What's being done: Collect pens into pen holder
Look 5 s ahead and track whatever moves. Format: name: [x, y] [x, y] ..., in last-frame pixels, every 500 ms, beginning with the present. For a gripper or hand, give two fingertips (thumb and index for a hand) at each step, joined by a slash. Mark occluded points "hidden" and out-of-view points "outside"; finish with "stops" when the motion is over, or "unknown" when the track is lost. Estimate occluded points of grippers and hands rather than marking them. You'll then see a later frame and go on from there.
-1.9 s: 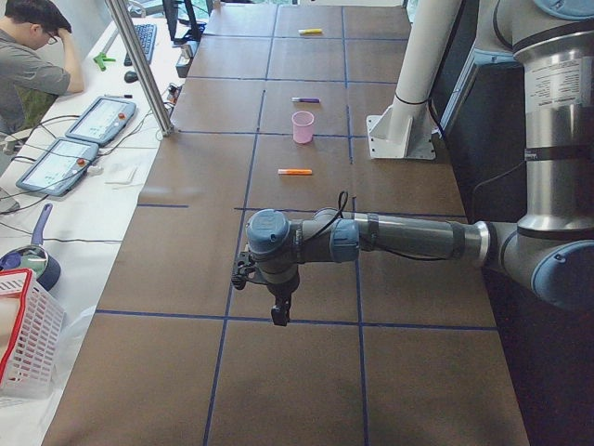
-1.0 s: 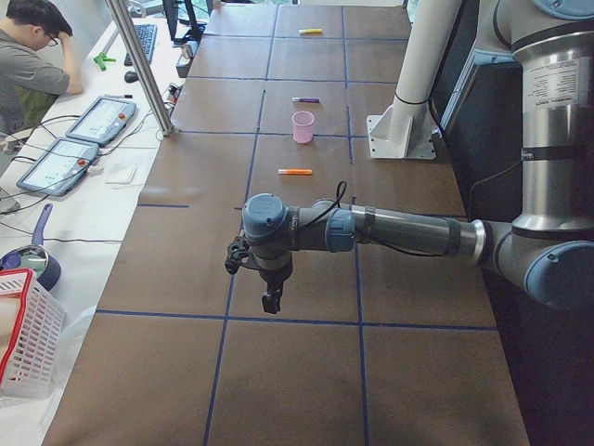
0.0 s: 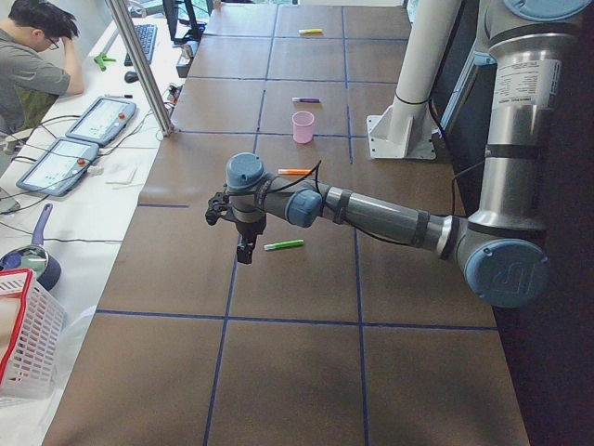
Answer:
green pen: [284, 244] [284, 244] [284, 244] [284, 244] [284, 244] [284, 245] [283, 245] [275, 209] [265, 166] [271, 136] [281, 110]
person's hand: [61, 36]/[59, 23] [58, 26]/[55, 12] [56, 31]/[51, 18] [54, 35]/[47, 25] [51, 38]/[43, 28] [44, 34]/[40, 20] [38, 30]/[37, 12] [38, 30]/[35, 12] stops
robot's left gripper: [249, 262]/[259, 236] [261, 256]/[266, 232] [269, 261]/[269, 239] [275, 259]/[275, 237] [277, 257]/[277, 240] [278, 256]/[278, 241] [278, 251]/[278, 246] [267, 229]/[268, 225] [256, 174]/[257, 170] [261, 126]/[263, 122] [277, 107]/[278, 104]

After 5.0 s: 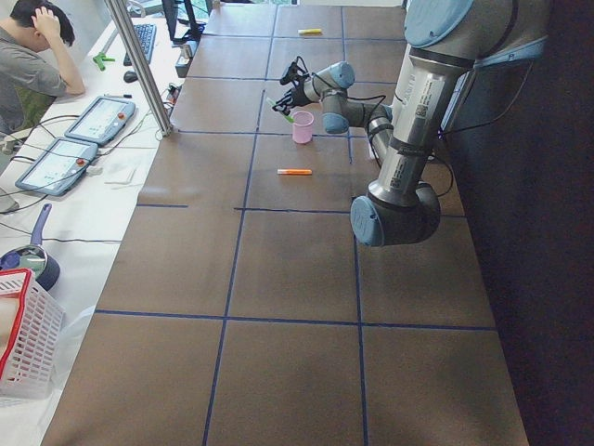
green pen: [280, 111] [288, 109] [295, 110] [298, 117] [300, 123] stops
robot's left gripper: [276, 108]/[278, 105] [281, 104]/[283, 101] [292, 107]/[293, 105] [294, 110]/[298, 100] [293, 110]/[299, 94] [288, 117]/[294, 101] [286, 135]/[291, 119] [285, 143]/[290, 127] stops
robot's right gripper: outside outside outside outside outside outside outside [303, 11]/[303, 3] [303, 25]/[303, 17] [306, 29]/[305, 20] [307, 31]/[306, 24]

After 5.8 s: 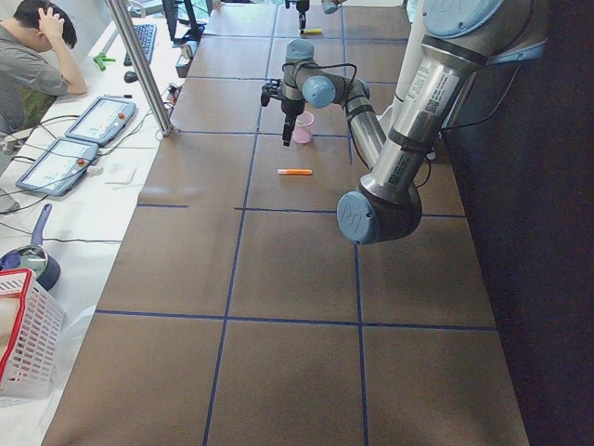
yellow pen: [310, 32] [310, 32] [310, 32] [309, 31] [308, 30] [300, 27] [290, 25] [282, 28] [278, 30] hidden hidden
robot's right gripper: [302, 34]/[301, 30] [304, 34]/[303, 30] [305, 34]/[304, 30] [306, 34]/[306, 32] [304, 33]/[303, 31] [292, 29]/[291, 28] [282, 26]/[282, 25] [271, 30]/[271, 29] [268, 49]/[268, 48] [281, 74]/[281, 73] [292, 87]/[291, 85]

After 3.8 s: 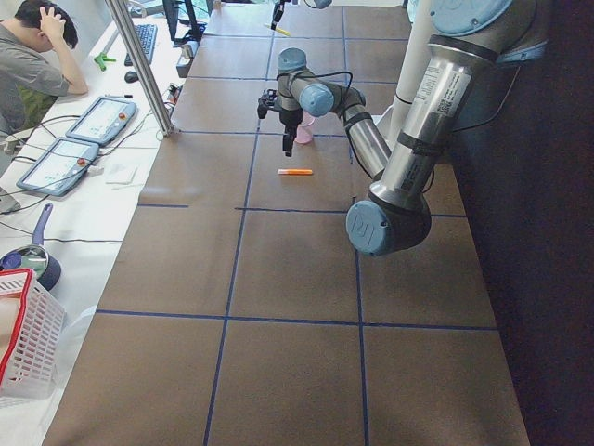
robot's left gripper: [289, 157]/[293, 140] [289, 157]/[293, 139] [289, 158]/[293, 140] [289, 157]/[293, 139] [289, 157]/[293, 139] [290, 157]/[293, 139] [290, 156]/[294, 138] [290, 156]/[293, 137] [290, 159]/[293, 142] [288, 164]/[289, 148] [287, 172]/[288, 156]
robot's right gripper: [267, 37]/[266, 36] [275, 63]/[274, 62] [289, 83]/[288, 81] [291, 94]/[291, 92] [289, 103]/[289, 101] [290, 108]/[290, 103] [292, 108]/[291, 95] [289, 96]/[289, 84] [286, 84]/[287, 72] [283, 65]/[282, 53] [284, 57]/[280, 46]

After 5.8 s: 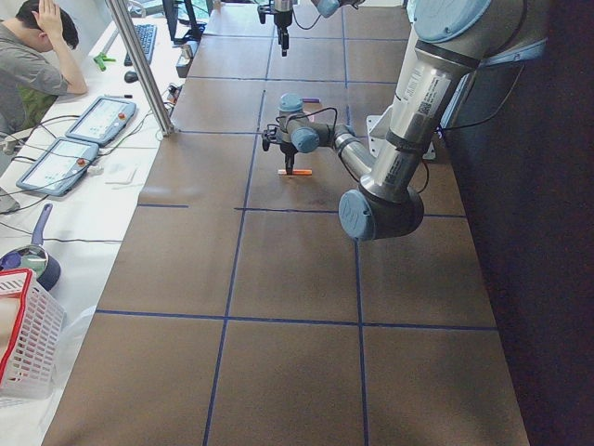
orange pen: [295, 172] [295, 172] [295, 173] [295, 173] [295, 172] [295, 170] [289, 150] [281, 126] [286, 121] [295, 121] [303, 121]
person's hand: [38, 24]/[34, 10] [28, 30]/[20, 17] [18, 36]/[5, 24] stops
robot's left gripper: [290, 176]/[290, 171] [290, 176]/[291, 172] [291, 176]/[291, 171] [291, 176]/[291, 172] [290, 178]/[291, 173] [290, 174]/[290, 171] [280, 145]/[281, 142] [278, 114]/[279, 110] [290, 107]/[291, 104] stops

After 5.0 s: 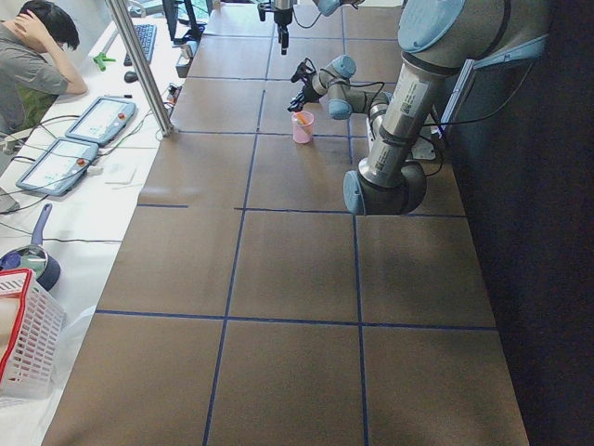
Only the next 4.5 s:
robot's left gripper: [289, 111]/[293, 104] [288, 111]/[296, 96] [282, 124]/[288, 107] [283, 150]/[286, 133] [283, 157]/[287, 140] stops
robot's right gripper: [283, 55]/[281, 44] [283, 55]/[281, 44] [284, 56]/[281, 44] [290, 67]/[288, 55] [294, 86]/[293, 75] [296, 97]/[295, 86] [298, 102]/[298, 91] [302, 105]/[303, 96] stops

